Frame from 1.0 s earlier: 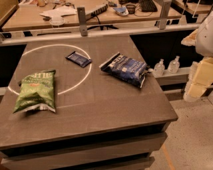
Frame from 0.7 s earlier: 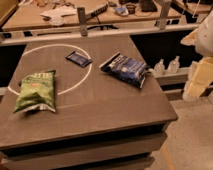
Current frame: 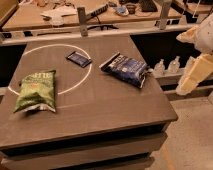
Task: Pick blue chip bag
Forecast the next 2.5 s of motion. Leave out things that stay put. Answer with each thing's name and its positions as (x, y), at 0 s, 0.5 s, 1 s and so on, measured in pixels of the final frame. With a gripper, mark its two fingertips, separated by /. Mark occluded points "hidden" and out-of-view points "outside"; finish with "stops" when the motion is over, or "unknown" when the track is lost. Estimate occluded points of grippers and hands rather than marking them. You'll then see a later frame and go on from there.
robot gripper: (180, 93)/(178, 90) (158, 86)/(157, 83) (144, 83)/(143, 79) (133, 82)/(133, 78) (128, 82)/(128, 76) (128, 80)/(129, 72)

